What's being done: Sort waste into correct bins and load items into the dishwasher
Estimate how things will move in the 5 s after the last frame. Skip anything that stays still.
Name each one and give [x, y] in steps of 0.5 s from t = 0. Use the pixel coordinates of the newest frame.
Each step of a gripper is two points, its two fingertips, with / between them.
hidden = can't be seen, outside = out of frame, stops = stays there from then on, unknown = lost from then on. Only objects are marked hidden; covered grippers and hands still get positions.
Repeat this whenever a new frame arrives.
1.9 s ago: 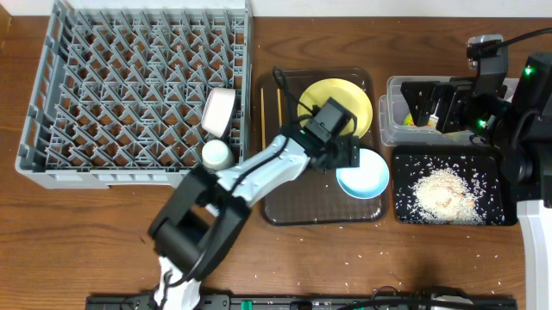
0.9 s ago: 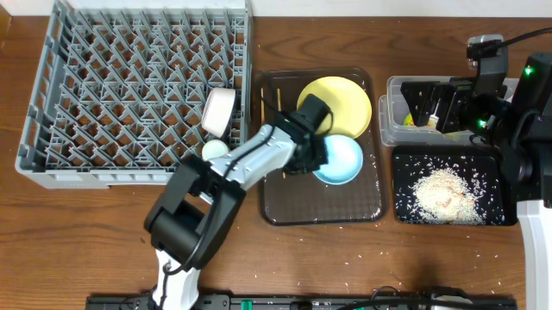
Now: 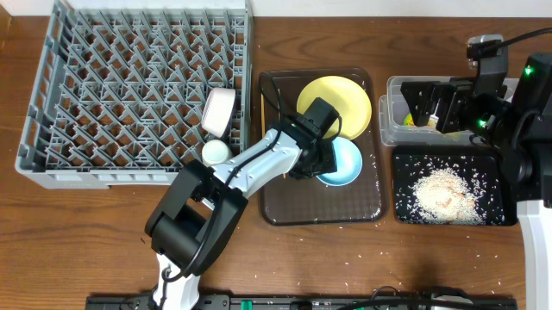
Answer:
light blue bowl: [337, 161] [339, 161] [343, 162] [312, 115] [249, 50] [216, 18] [206, 14] [204, 21] [200, 23] [194, 22] [191, 21]
robot's left gripper: [316, 169]/[335, 166] [317, 170]/[333, 167] [324, 170]/[325, 169] [310, 126]/[312, 126] [210, 41]/[211, 41] [166, 1]/[167, 1] [181, 12]/[182, 12] [179, 22]/[180, 22] [177, 4]/[178, 5] [163, 11]/[164, 12] [165, 12]/[167, 13]

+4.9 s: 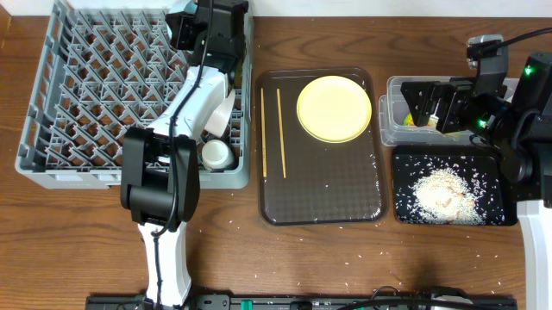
light blue bowl: [190, 21] [194, 24] [200, 27] [210, 34] [221, 48] [226, 54] stops
robot's left gripper: [165, 12]/[166, 12] [166, 13]/[168, 13] [176, 22]/[178, 22] [187, 28]/[190, 28] [215, 41]/[231, 49] [220, 37]/[245, 50] [268, 72]/[299, 76] [291, 111]/[317, 104] [299, 123]/[324, 115] [304, 127]/[322, 119] [299, 117]/[309, 112]

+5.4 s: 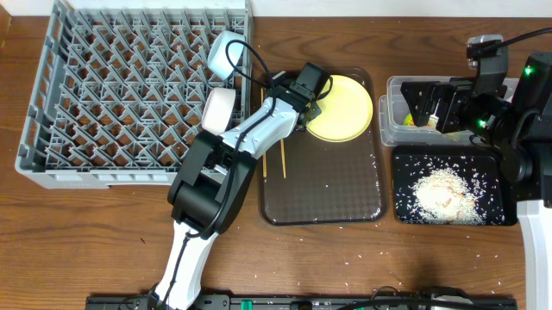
yellow plate: [336, 108] [336, 108] [336, 108] [336, 104] [333, 102] [327, 101] [327, 97] [329, 85] [266, 59] [189, 49] [158, 56]
robot's left gripper: [296, 114]/[303, 109] [295, 112]/[303, 107] [296, 112]/[305, 108] [299, 110]/[305, 108] [302, 108]/[303, 108] [292, 103]/[293, 103] [293, 105]/[294, 105] [295, 88]/[296, 87] [224, 46]/[225, 46] [139, 58]/[140, 57] [119, 70]/[120, 70]

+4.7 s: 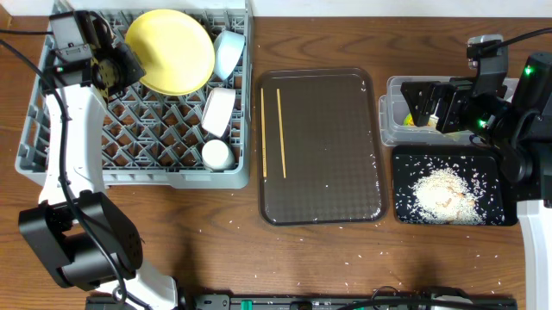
yellow plate: [169, 52] [153, 58] [151, 62] [159, 64] [158, 67] [147, 69] [140, 71] [140, 71] [139, 71] [144, 76] [158, 87]
robot's left gripper: [128, 61]/[129, 60] [113, 71]/[114, 70] [102, 67]/[104, 66] [122, 67]/[123, 67] [127, 80]/[142, 77] [155, 73]/[169, 71] [173, 66]/[175, 66] [182, 68]/[183, 68] [185, 74]/[187, 73] [186, 77]/[187, 77] [188, 89]/[190, 89]

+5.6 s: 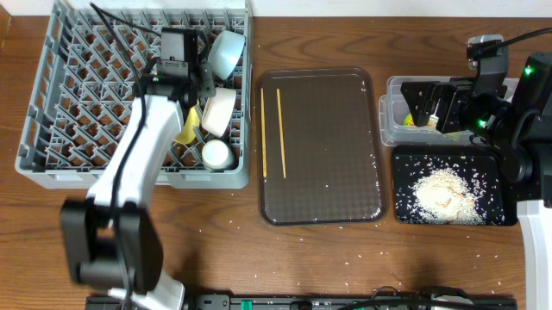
wooden chopstick: [281, 133] [281, 133] [281, 133] [281, 133] [281, 133] [277, 124] [273, 112] [269, 102] hidden hidden hidden
robot's left gripper: [186, 70]/[203, 68] [263, 95]/[280, 98] [280, 138]/[296, 141] [281, 129]/[299, 131] [279, 121]/[296, 122] [280, 126]/[291, 127] [281, 131]/[283, 131] [251, 63]/[252, 63] [190, 15]/[192, 15] [183, 22]/[201, 24] [186, 41]/[206, 44]

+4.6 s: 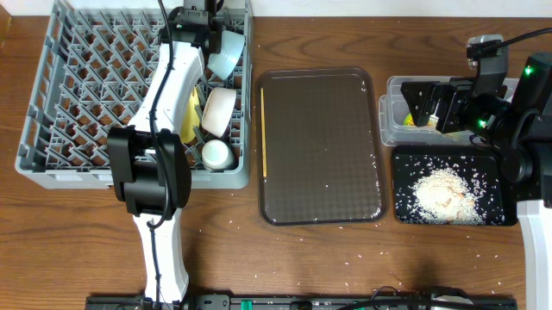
wooden chopstick: [263, 133] [263, 133] [263, 133] [263, 133] [263, 133] [263, 133] [270, 134] [284, 143] [270, 65] hidden hidden
robot's left gripper: [182, 24]/[201, 27] [201, 48]/[222, 51] [275, 115]/[292, 119] [268, 122]/[285, 126] [266, 122]/[283, 126] [263, 123]/[283, 127] [263, 128]/[284, 129] [287, 137]/[288, 138] [271, 46]/[272, 46] outside [180, 26]/[196, 28]

